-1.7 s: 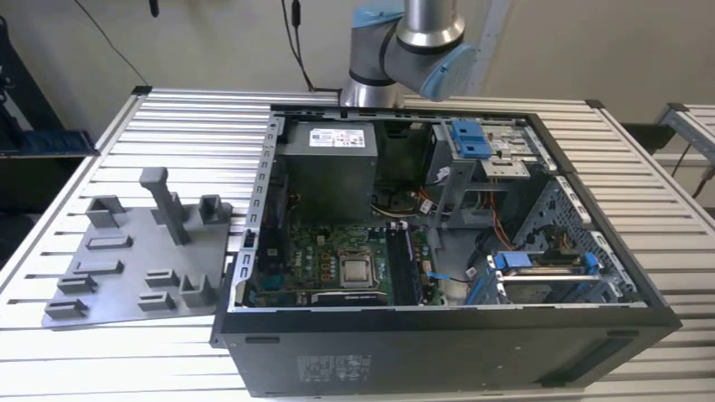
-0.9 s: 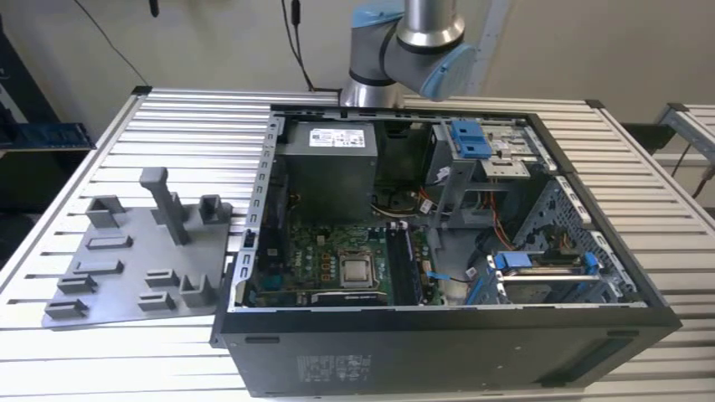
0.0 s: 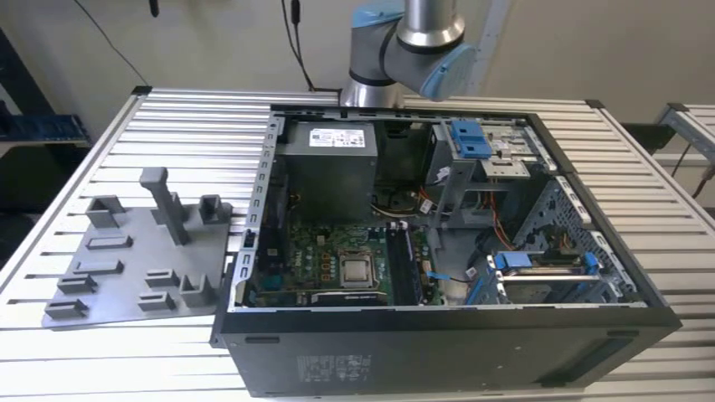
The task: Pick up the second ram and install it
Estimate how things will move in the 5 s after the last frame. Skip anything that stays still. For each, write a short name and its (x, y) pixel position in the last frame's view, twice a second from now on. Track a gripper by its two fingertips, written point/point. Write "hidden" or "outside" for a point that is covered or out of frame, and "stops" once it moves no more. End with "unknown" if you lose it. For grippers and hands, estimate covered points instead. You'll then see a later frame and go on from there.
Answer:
RAM stick: (9, 128) (4, 124) (5, 122) (8, 121) (29, 121) (53, 121) (78, 122) (99, 123) (125, 124) (155, 126) (180, 128)
gripper: (3, 128)/(0, 131) outside outside (5, 120)/(3, 123) (27, 121)/(25, 124) (54, 121)/(53, 124) (83, 122)/(81, 125) (109, 124)/(108, 127) (132, 125)/(131, 128) (158, 126)/(158, 129) (184, 128)/(183, 130)

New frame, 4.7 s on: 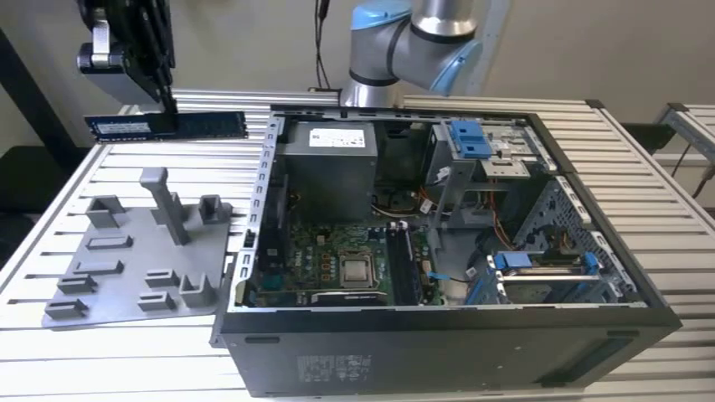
RAM stick: (166, 127) (189, 129) (212, 130) (235, 131) (259, 135) (283, 140) (306, 146) (330, 151) (346, 157) (357, 164) (369, 171)
gripper: (171, 127)/(170, 130) (193, 128)/(192, 131) (215, 129)/(215, 132) (239, 131)/(239, 134) (264, 135)/(264, 138) (288, 141)/(288, 144) (311, 147)/(312, 149) (334, 152)/(334, 155) (354, 159)/(355, 161) (360, 165)/(361, 168) (368, 171)/(368, 174)

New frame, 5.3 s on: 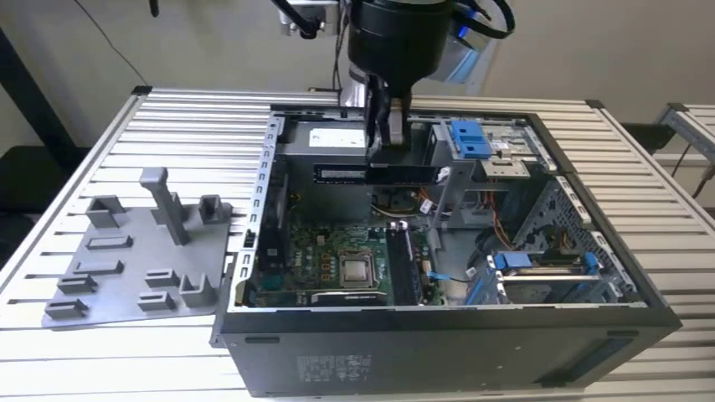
RAM stick: (375, 175) (389, 179) (401, 182) (410, 182) (417, 179) (424, 176) stops
gripper: (377, 175)/(377, 178) (391, 180)/(391, 182) (402, 182)/(403, 185) (410, 182)/(411, 184) (417, 178)/(418, 180) (424, 173)/(425, 176) stops

